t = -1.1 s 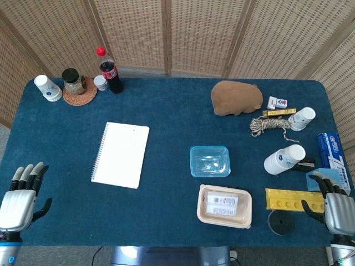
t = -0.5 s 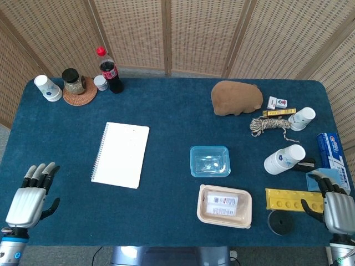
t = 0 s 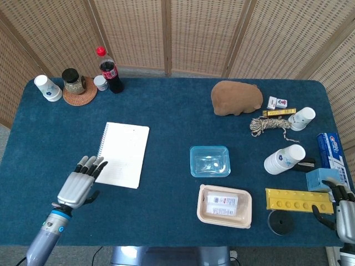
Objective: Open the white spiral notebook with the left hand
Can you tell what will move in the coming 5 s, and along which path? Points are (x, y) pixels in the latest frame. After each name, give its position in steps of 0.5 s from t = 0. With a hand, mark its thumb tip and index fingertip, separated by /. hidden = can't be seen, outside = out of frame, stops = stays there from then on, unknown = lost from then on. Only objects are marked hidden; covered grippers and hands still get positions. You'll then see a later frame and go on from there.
white spiral notebook: (121, 155) (121, 155) (121, 154) (121, 153) (120, 152) (120, 148) (119, 143) (107, 140) (97, 140) stops
left robot hand: (98, 192)/(107, 162) (116, 190)/(128, 162) (122, 186)/(132, 160) (122, 184)/(132, 158) (121, 183)/(130, 156) (116, 177)/(120, 149) (108, 168)/(104, 140) (71, 168)/(52, 144) (34, 176)/(7, 154) (31, 188)/(15, 160) (43, 197)/(35, 166)
right robot hand: (313, 206)/(322, 181) (319, 208)/(329, 183) (322, 210)/(333, 185) (323, 211)/(334, 186) (323, 211)/(334, 186) (325, 211)/(336, 187) (326, 212)/(340, 188) (326, 211)/(339, 186) (321, 208)/(333, 183) (313, 203)/(323, 178) (311, 201)/(321, 175)

